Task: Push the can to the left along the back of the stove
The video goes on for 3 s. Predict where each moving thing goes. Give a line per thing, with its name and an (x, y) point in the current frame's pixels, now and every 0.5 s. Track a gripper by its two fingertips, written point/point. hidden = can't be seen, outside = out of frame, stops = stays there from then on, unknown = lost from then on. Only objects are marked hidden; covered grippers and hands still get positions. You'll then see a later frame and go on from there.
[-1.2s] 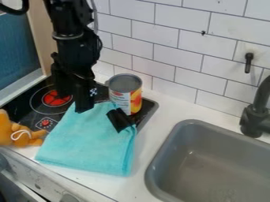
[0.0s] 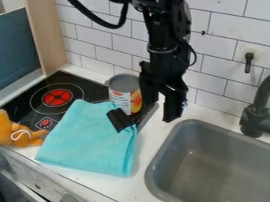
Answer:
tin can with peach label: (125, 94) (125, 94) (124, 94) (97, 83) (71, 73) (66, 71) (66, 71)
black robot gripper: (150, 104)/(170, 121) (160, 108)/(180, 123) (148, 105)/(168, 117) (109, 93)/(129, 102) (70, 82)/(91, 89) (60, 83)/(84, 90) (60, 86)/(86, 93)

